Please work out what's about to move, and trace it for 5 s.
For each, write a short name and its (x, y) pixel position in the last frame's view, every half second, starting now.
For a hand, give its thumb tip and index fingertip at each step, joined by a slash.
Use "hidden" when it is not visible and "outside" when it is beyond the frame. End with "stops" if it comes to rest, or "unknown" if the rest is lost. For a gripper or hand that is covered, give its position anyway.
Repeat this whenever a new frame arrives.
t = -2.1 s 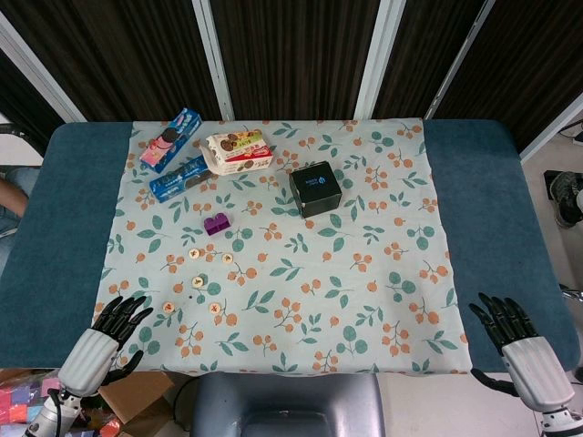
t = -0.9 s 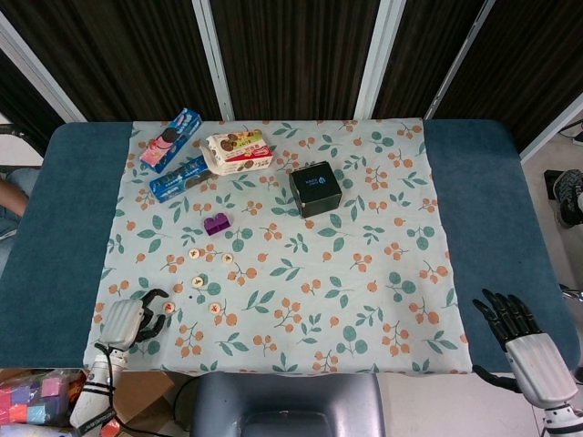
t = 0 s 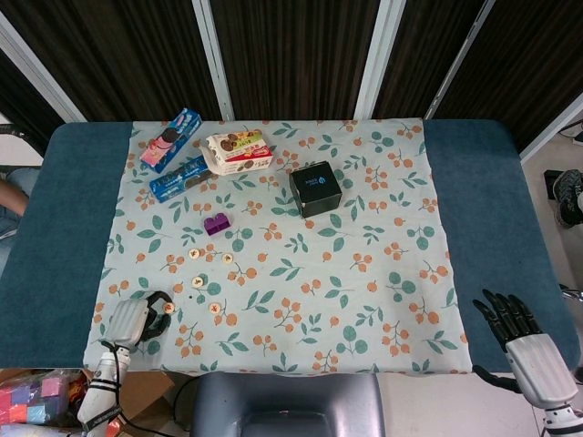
round wooden chess piece with red character: (169, 308) (170, 306) (188, 284) (196, 281) stops
left robot hand: (167, 315)/(171, 302) (169, 312)/(172, 300) (187, 291)/(189, 278) (193, 288)/(196, 275) (195, 289)/(199, 276) (194, 288)/(199, 269) (193, 290)/(198, 272) (194, 290)/(199, 273) (195, 285)/(199, 261) stops

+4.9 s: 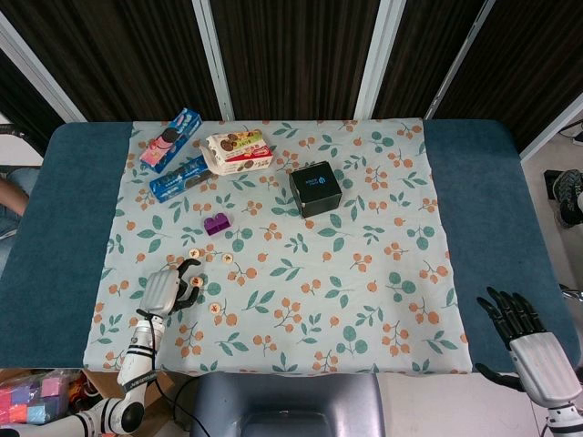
round wooden chess piece with black character: (194, 253) (194, 253) (194, 253) (194, 253) (194, 253) (198, 255) (204, 262) (199, 280) stops
left robot hand: (197, 288)/(200, 264) (193, 274)/(196, 249) (190, 260)/(193, 241) (194, 261)/(196, 248) (195, 260)/(196, 248) (198, 261)/(199, 249) (204, 268)/(205, 255) (198, 286)/(201, 272) (196, 285)/(199, 272) (195, 286)/(199, 272) (201, 282)/(205, 265)

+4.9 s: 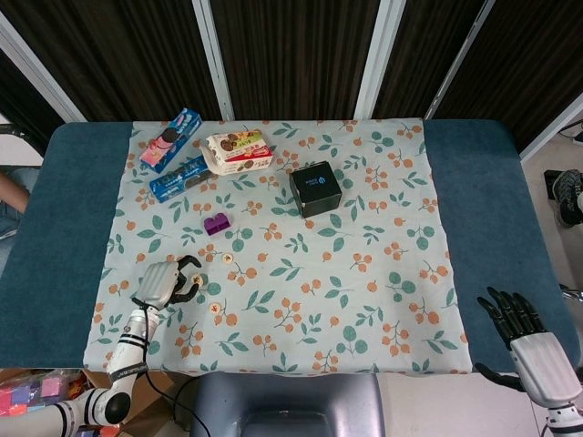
round wooden chess piece with black character: (228, 259) (228, 259) (228, 259) (228, 259) (228, 259) (229, 259) (219, 260) (198, 272) (195, 277) stops
left robot hand: (197, 284)/(200, 267) (220, 274)/(225, 258) (228, 264)/(232, 248) (225, 265)/(228, 249) (227, 265)/(229, 253) (229, 266)/(230, 254) (218, 267)/(220, 253) (197, 278)/(200, 265) (194, 283)/(197, 271) stops

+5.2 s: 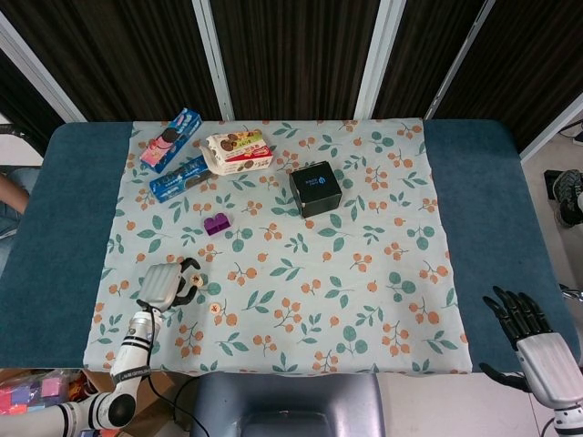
round wooden chess piece with red character: (215, 309) (215, 309) (215, 309) (215, 309) (215, 310) (213, 308) (205, 292) (196, 275) stops
left robot hand: (194, 287)/(200, 269) (203, 310)/(210, 290) (208, 322)/(214, 303) (211, 320)/(216, 302) (214, 318)/(218, 304) (212, 315)/(216, 303) (205, 299)/(208, 285) (196, 282)/(198, 269) (195, 284)/(198, 271) (194, 284)/(197, 269) (187, 293)/(192, 268)

